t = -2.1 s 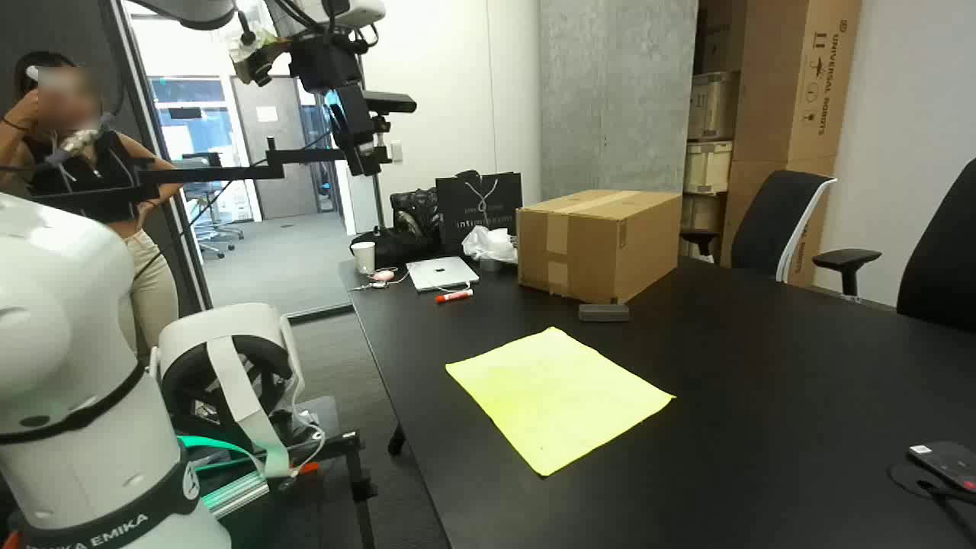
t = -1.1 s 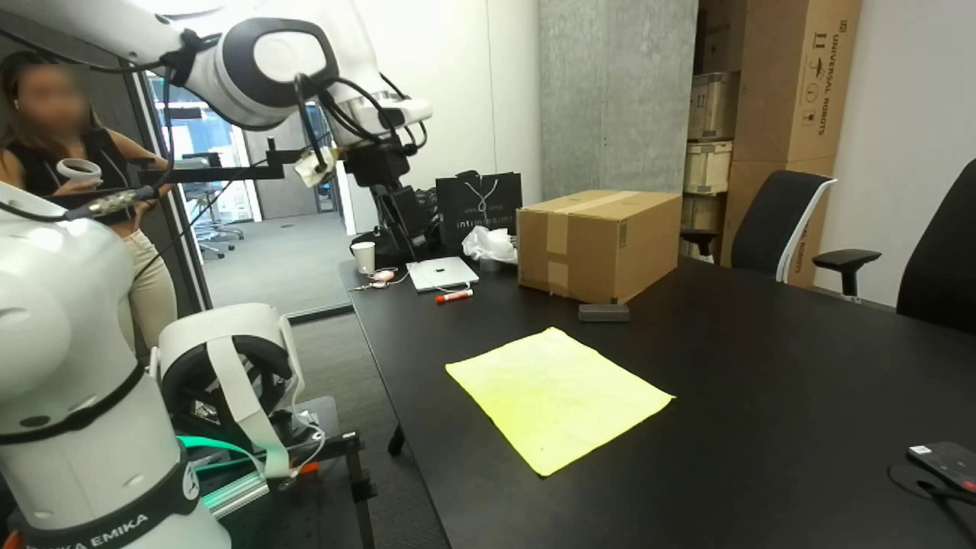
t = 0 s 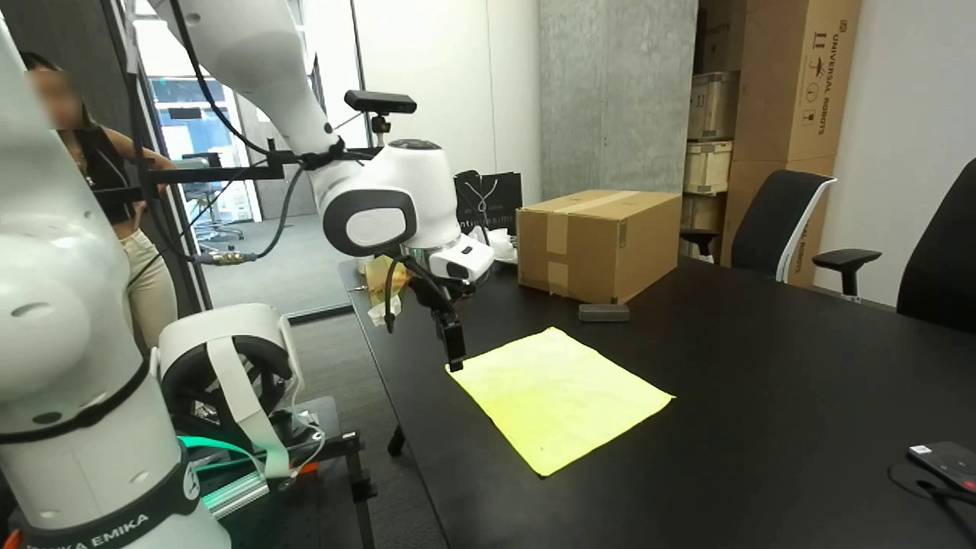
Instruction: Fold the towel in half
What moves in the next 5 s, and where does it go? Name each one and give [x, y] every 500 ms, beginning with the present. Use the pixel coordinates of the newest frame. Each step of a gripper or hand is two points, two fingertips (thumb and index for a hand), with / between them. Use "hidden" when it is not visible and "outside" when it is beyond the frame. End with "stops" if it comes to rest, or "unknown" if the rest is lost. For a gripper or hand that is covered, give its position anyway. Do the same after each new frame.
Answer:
gripper: [457, 367]/[443, 337] [476, 398]/[463, 362] [510, 429]/[492, 389] [535, 454]/[513, 413] [554, 484]/[527, 442] [561, 475]/[531, 435] [555, 463]/[526, 424] [545, 458]/[521, 429] [526, 440]/[520, 432] [526, 436]/[522, 432] [537, 415]/[533, 412]

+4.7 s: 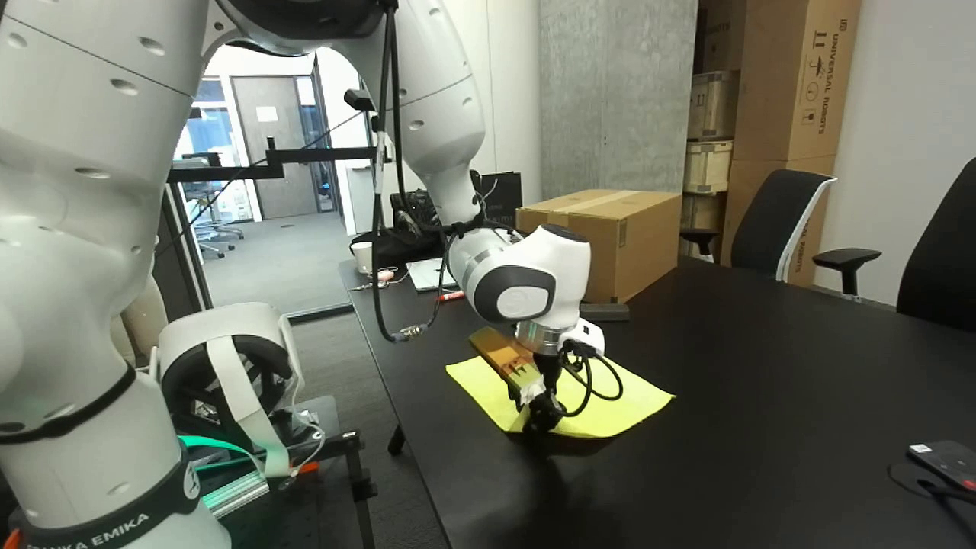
yellow towel: [560, 387] [563, 382] [569, 377] [578, 373] [585, 373] stops
human hand on the left: outside outside [207, 237]/[217, 243] [228, 246]/[240, 252] [237, 256]/[251, 261] [218, 255]/[231, 258] [201, 247]/[212, 249] outside [161, 234]/[166, 239] stops
gripper: [528, 433]/[524, 429] [543, 403]/[539, 399] [564, 361]/[560, 358] [586, 344]/[581, 341] [617, 349]/[612, 347] [647, 366]/[630, 357] [646, 364]/[614, 345] [564, 349]/[533, 333] [515, 361]/[482, 349] [514, 380]/[477, 370] [525, 379]/[485, 372]

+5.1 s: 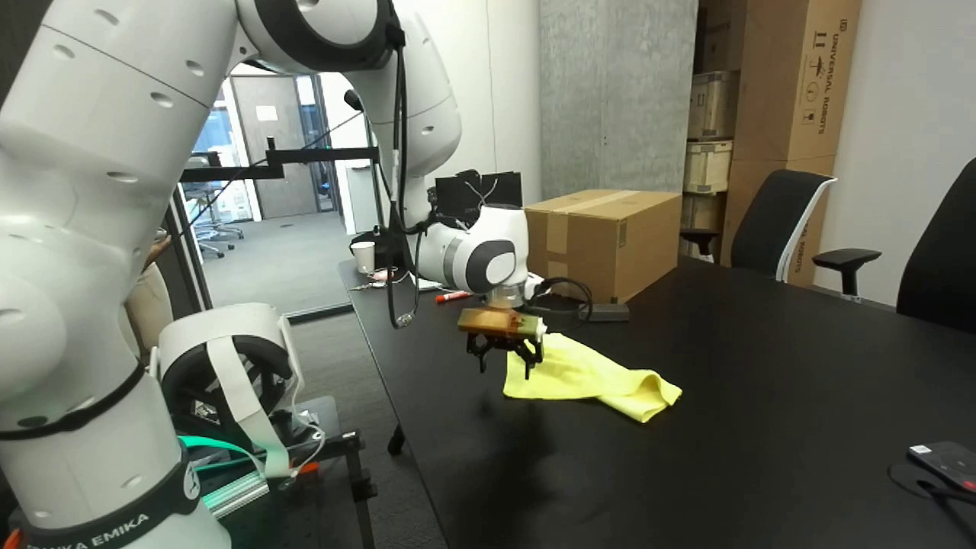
human hand on the left: [163, 236]/[171, 241] [168, 241]/[177, 246] [171, 247]/[181, 251] [172, 253]/[183, 257] [171, 257]/[182, 261] [172, 254]/[183, 259] [175, 238]/[187, 243] [178, 222]/[190, 228] [195, 218]/[208, 223] [222, 226]/[235, 231] [240, 230]/[251, 236]
gripper: [526, 377]/[485, 371] [524, 378]/[481, 379] [531, 383]/[489, 387] [535, 380]/[493, 386] [539, 387]/[498, 392] [534, 389]/[506, 393] [522, 393]/[517, 393] [518, 387]/[513, 387] [523, 350]/[518, 351] [530, 324]/[526, 325] [559, 323]/[556, 324]

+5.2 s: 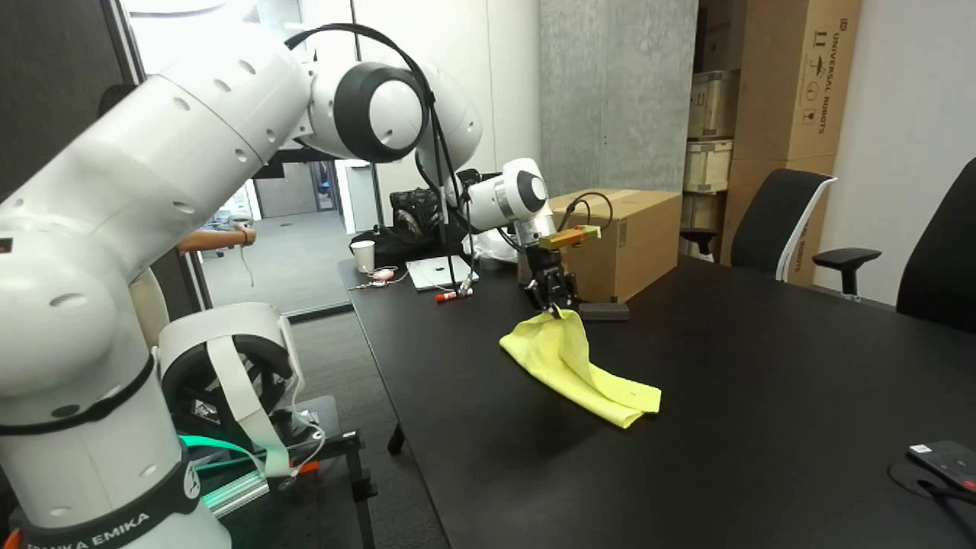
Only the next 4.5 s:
human hand on the left: [244, 230]/[255, 235] [242, 235]/[252, 241] [252, 235]/[259, 241] outside outside [72, 146]/[87, 149] [14, 142]/[24, 146] outside outside outside
human hand on the right: outside outside outside outside outside outside [165, 236]/[165, 247] [147, 234]/[150, 247] [133, 236]/[136, 252] [128, 240]/[132, 254]
gripper: [564, 320]/[561, 322] [557, 318]/[555, 320] [550, 325]/[549, 327] [568, 304]/[563, 307] [575, 286]/[551, 296] [588, 268]/[550, 275] [576, 257]/[538, 261] [554, 260]/[523, 260] [530, 282]/[507, 276] [503, 325]/[482, 313]

